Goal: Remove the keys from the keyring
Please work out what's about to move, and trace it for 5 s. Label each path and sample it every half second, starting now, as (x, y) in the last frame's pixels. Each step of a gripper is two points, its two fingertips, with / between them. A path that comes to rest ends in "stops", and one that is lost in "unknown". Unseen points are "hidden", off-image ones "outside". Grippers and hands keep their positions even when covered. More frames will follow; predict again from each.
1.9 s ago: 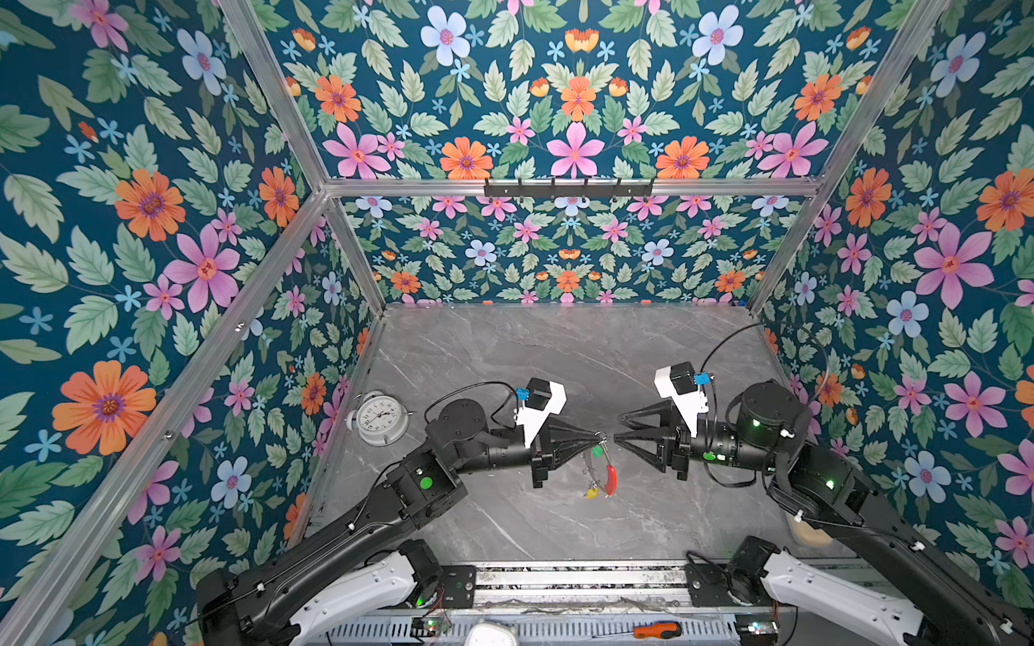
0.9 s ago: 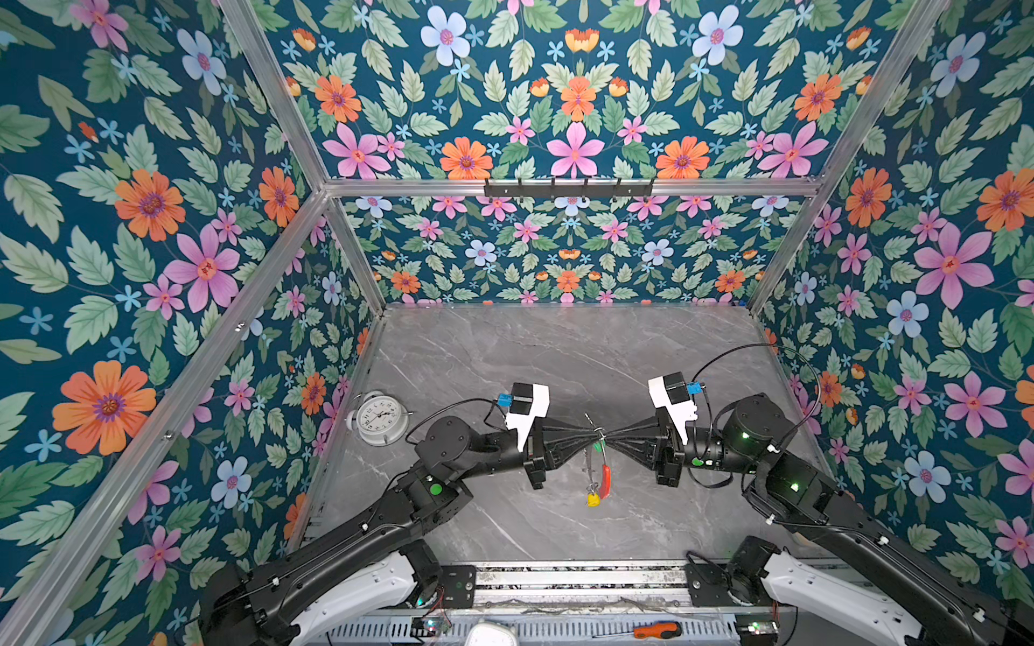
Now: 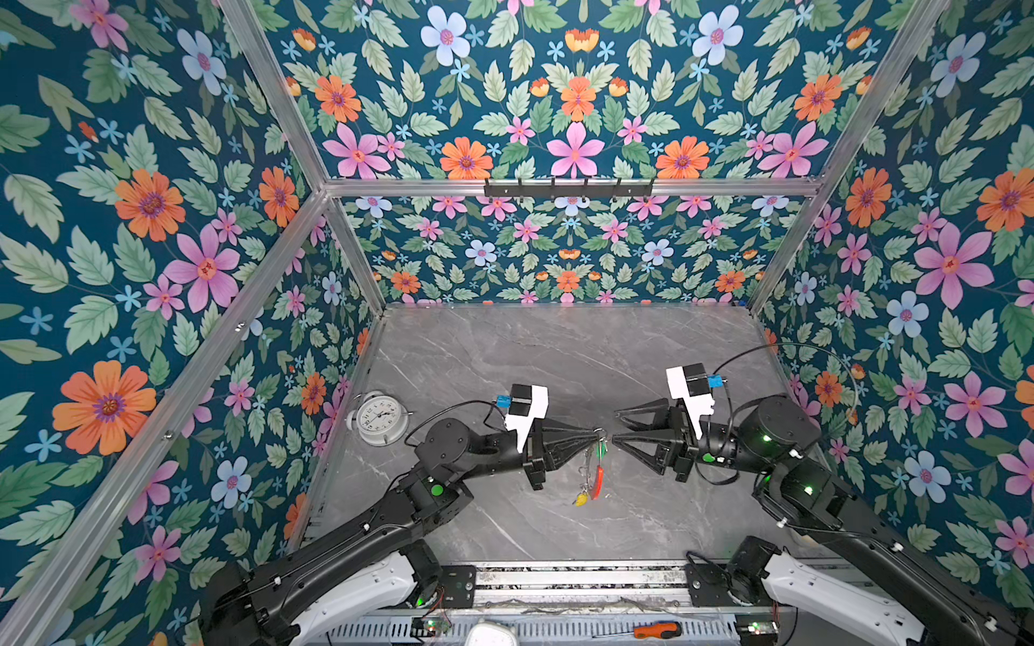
key with yellow tag: (582, 497) (588, 493) (599, 490) (609, 488) (601, 505) (586, 491) (598, 494) (593, 495) (592, 499) (596, 498) (586, 499)
robot's right gripper: (614, 436)/(614, 416) (601, 437)/(601, 428) (599, 435)/(599, 434) (611, 441)/(611, 440) (613, 446)/(613, 445) (612, 444)/(612, 444) (612, 446)/(616, 432) (611, 446)/(615, 429) (608, 448)/(608, 440) stops

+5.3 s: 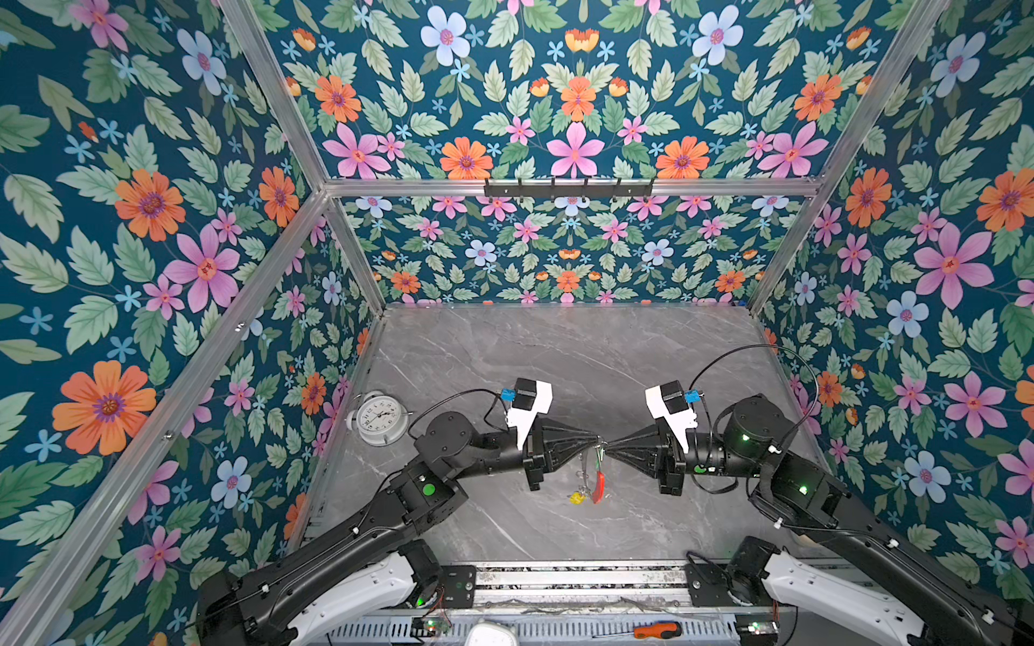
key with yellow tag: (577, 496) (588, 497) (588, 495) (588, 492) (586, 499) (604, 499) (604, 507) (599, 512) (595, 509) (591, 501) (592, 500)
robot's left gripper: (597, 438)/(597, 438) (599, 439)/(599, 439) (599, 438)/(599, 438) (598, 438)/(598, 438) (590, 425)/(594, 442) (600, 432)/(605, 449) (608, 449)/(610, 457) (611, 452)/(611, 455) (603, 449)/(603, 449) (596, 441)/(596, 441) (596, 440)/(596, 440)

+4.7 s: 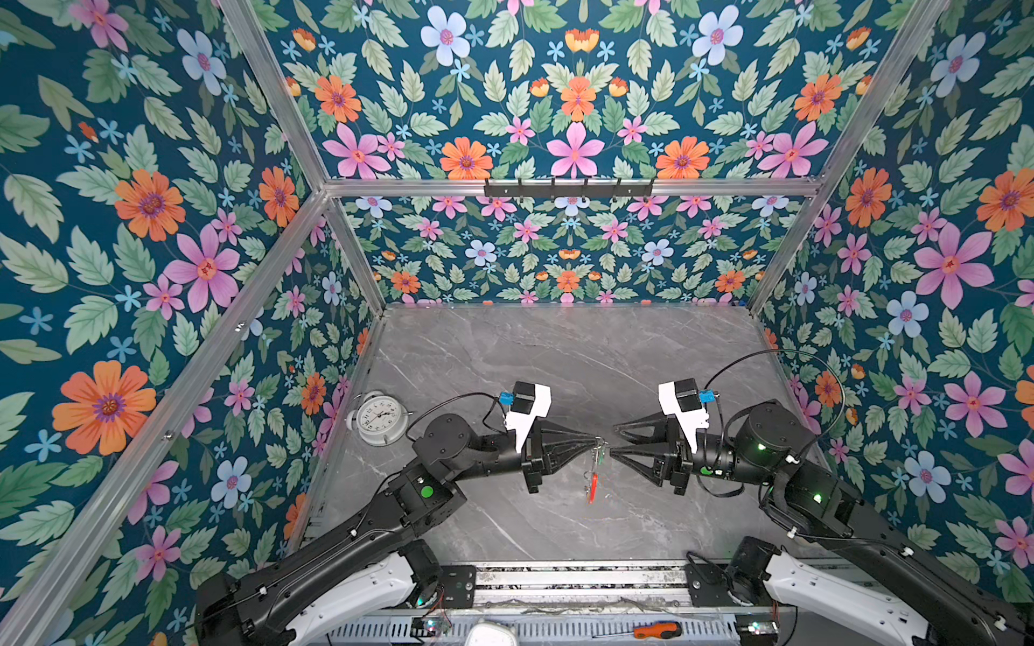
large metal keyring with red grip: (593, 473) (594, 473) (590, 473) (574, 472) (596, 467) (575, 460) (560, 465) (573, 460) (566, 463) (570, 452) (570, 446)
key with green tag: (599, 455) (601, 458) (598, 456) (591, 457) (590, 457) (620, 451) (625, 446) (627, 456) (621, 458) (619, 464) hidden
key with yellow tag: (588, 494) (594, 503) (584, 505) (557, 493) (627, 493) (559, 488) (536, 496) (577, 484) (551, 495) (553, 470) (555, 473)
robot's left gripper: (596, 441)/(596, 441) (596, 439)/(596, 439) (594, 436)/(594, 436) (594, 433)/(594, 433) (591, 430)/(591, 430) (574, 424)/(574, 424) (566, 428)/(566, 428) (566, 431)/(566, 431) (563, 431)/(563, 431) (563, 425)/(563, 425) (565, 419)/(565, 419)
robot's right gripper: (610, 450)/(613, 430) (606, 446)/(606, 442) (606, 446)/(606, 445) (598, 449)/(598, 448) (595, 452)/(595, 451) (624, 442)/(625, 441) (633, 433)/(633, 432) (630, 455)/(631, 455) (627, 456)/(634, 456) (620, 433)/(636, 430) (578, 464)/(592, 439)

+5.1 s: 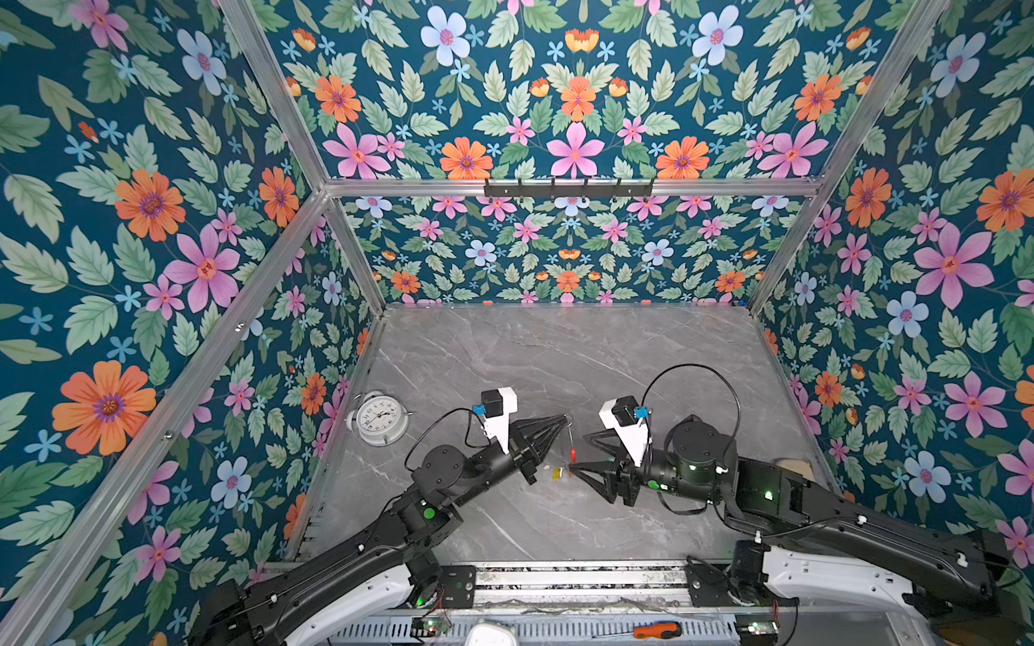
large metal keyring with red grip: (570, 444) (582, 444) (588, 441) (596, 461) (593, 475) (595, 470) (588, 432) (584, 420) (578, 413) stops
key with yellow tag: (556, 473) hidden (588, 470) (585, 510) (595, 512) (572, 493) (573, 467) (575, 468) stops
robot's left gripper: (565, 418)/(565, 418) (567, 418)/(567, 418) (561, 416)/(572, 432) (566, 435)/(578, 459) (583, 457)/(586, 465) (583, 454)/(584, 455) (574, 416)/(574, 417) (571, 407)/(571, 407) (564, 403)/(565, 403) stops
robot's right gripper: (571, 464)/(587, 439) (570, 445)/(576, 438) (590, 432)/(592, 431) (609, 454)/(610, 453) (601, 461)/(601, 459) (600, 456)/(605, 438) (617, 457)/(626, 440) (602, 464)/(612, 448) (589, 465)/(603, 445) stops

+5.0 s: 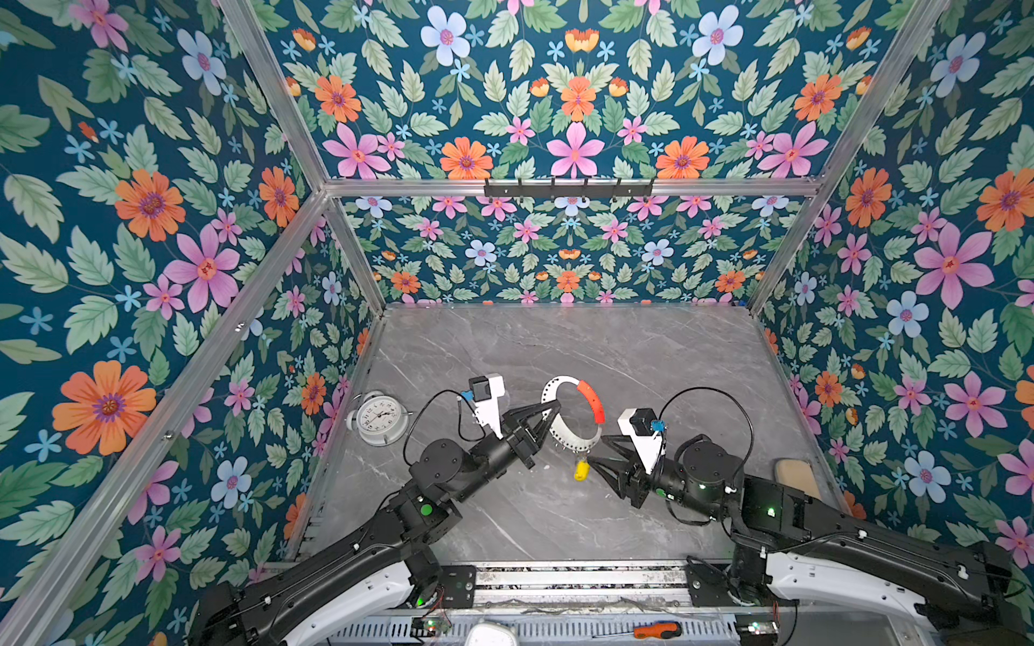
large metal keyring with red grip: (572, 413) (572, 413) (568, 411) (567, 408) (565, 405) (567, 411) (574, 417) (590, 423) (601, 443) (599, 467) (599, 468)
key with yellow tag: (582, 468) (585, 472) (582, 457) (585, 462) hidden hidden hidden hidden hidden (607, 471) (607, 472)
robot's left gripper: (558, 403)/(559, 403) (557, 403)/(558, 404) (555, 403)/(555, 403) (552, 400)/(553, 400) (550, 396)/(550, 397) (553, 398)/(556, 398) (548, 416)/(564, 415) (544, 429)/(560, 435) (578, 421)/(586, 434) (600, 442)/(603, 452) (606, 453)/(607, 458)
robot's right gripper: (589, 459)/(603, 441) (580, 456)/(593, 440) (589, 449)/(591, 446) (590, 449)/(590, 449) (590, 446)/(591, 445) (592, 447)/(593, 447) (599, 429)/(600, 428) (615, 422)/(615, 422) (613, 444)/(613, 443) (607, 461)/(607, 460) (606, 460)/(606, 459)

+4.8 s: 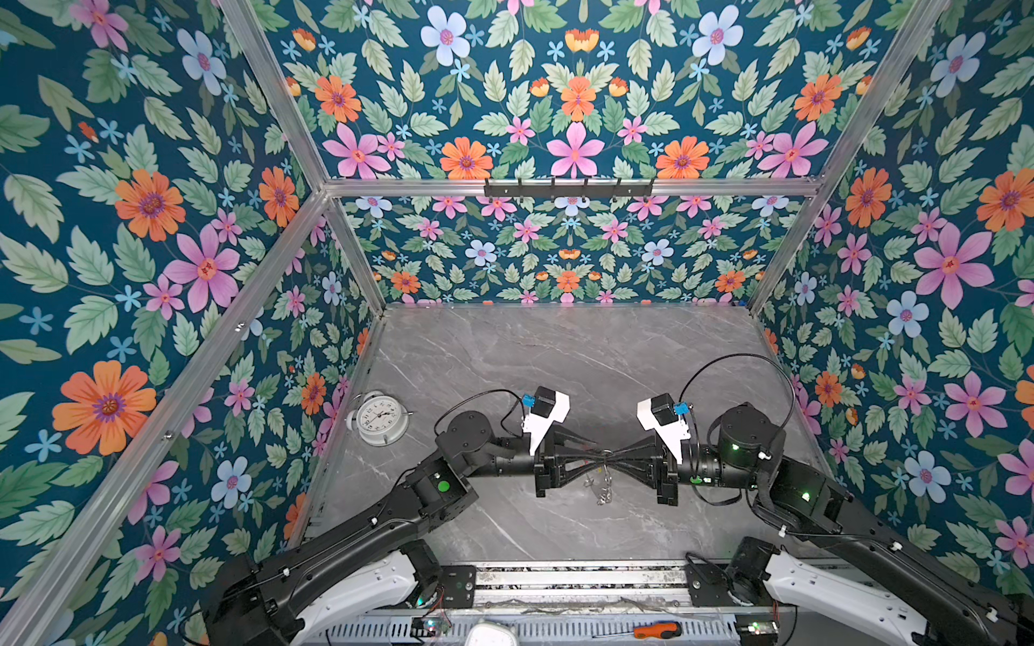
robot's left gripper: (604, 450)/(606, 459) (608, 457)/(608, 457) (604, 443)/(604, 443) (601, 430)/(601, 430) (600, 439)/(600, 439) stops
robot's right gripper: (606, 460)/(607, 459) (605, 460)/(605, 459) (615, 462)/(618, 442) (619, 447)/(624, 430) (611, 459)/(616, 441) (601, 466)/(604, 451) (597, 470)/(600, 453) (605, 466)/(610, 450) (601, 466)/(605, 453) stops

